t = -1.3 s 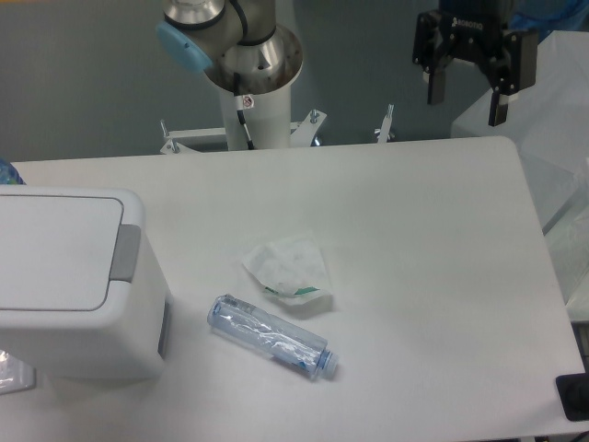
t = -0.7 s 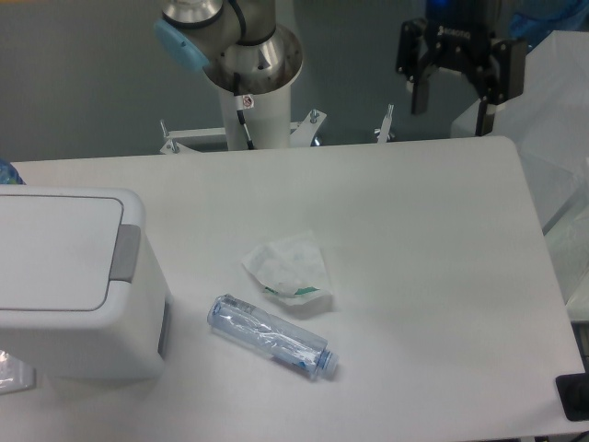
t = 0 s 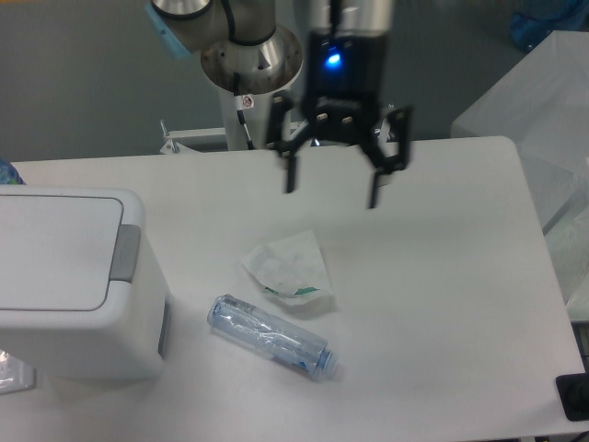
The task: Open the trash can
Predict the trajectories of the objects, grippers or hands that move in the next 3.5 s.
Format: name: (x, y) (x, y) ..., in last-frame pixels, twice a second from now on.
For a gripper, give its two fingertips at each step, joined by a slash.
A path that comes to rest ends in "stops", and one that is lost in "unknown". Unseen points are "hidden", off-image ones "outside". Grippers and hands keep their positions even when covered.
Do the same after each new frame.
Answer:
gripper: (364, 243)/(287, 226) (247, 262)/(171, 251) (202, 282)/(130, 270) (193, 289)/(122, 278) (191, 293)/(120, 282) (192, 295)/(121, 285) stops

